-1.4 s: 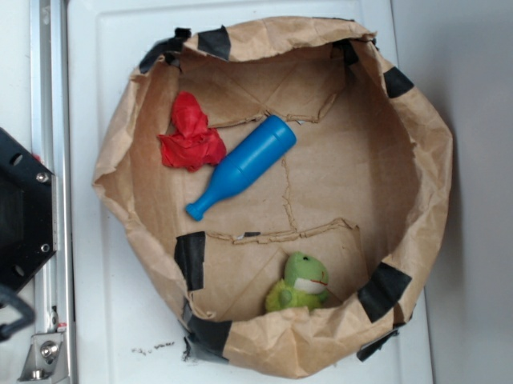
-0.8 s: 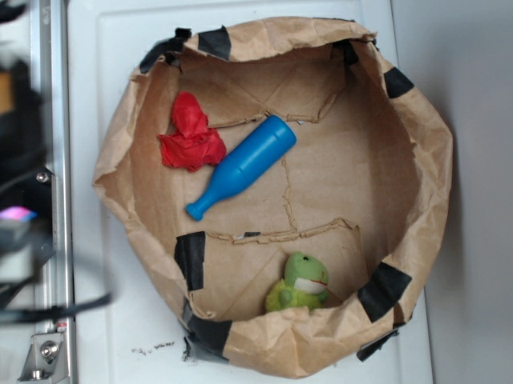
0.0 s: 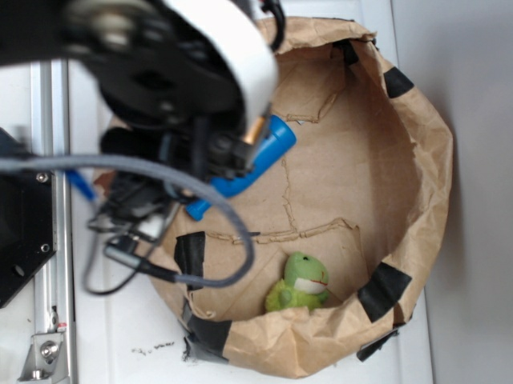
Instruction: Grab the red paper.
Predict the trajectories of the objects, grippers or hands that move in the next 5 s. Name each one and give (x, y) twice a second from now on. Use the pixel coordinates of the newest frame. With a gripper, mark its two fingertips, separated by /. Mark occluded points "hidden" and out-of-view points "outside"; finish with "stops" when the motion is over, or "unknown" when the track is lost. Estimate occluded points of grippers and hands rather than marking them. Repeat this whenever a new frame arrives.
crumpled red paper: hidden hidden (191, 138) (191, 138) (191, 138) (192, 138) (198, 135) (201, 132) (196, 133) (192, 134) (215, 131)
blue plastic bottle: (244, 165) (244, 165) (244, 165) (244, 165) (244, 165) (245, 166) (250, 171) (252, 172) (250, 170) (246, 166) (244, 165)
black robot gripper: (120, 138)/(184, 174) (149, 124)/(206, 159) (165, 114)/(218, 148) (168, 118)/(217, 150) (173, 127)/(218, 158) (180, 137)/(222, 165) (189, 139)/(223, 161) (194, 139)/(215, 152) (189, 140)/(207, 151) (188, 141)/(206, 153) (224, 133)/(243, 149)

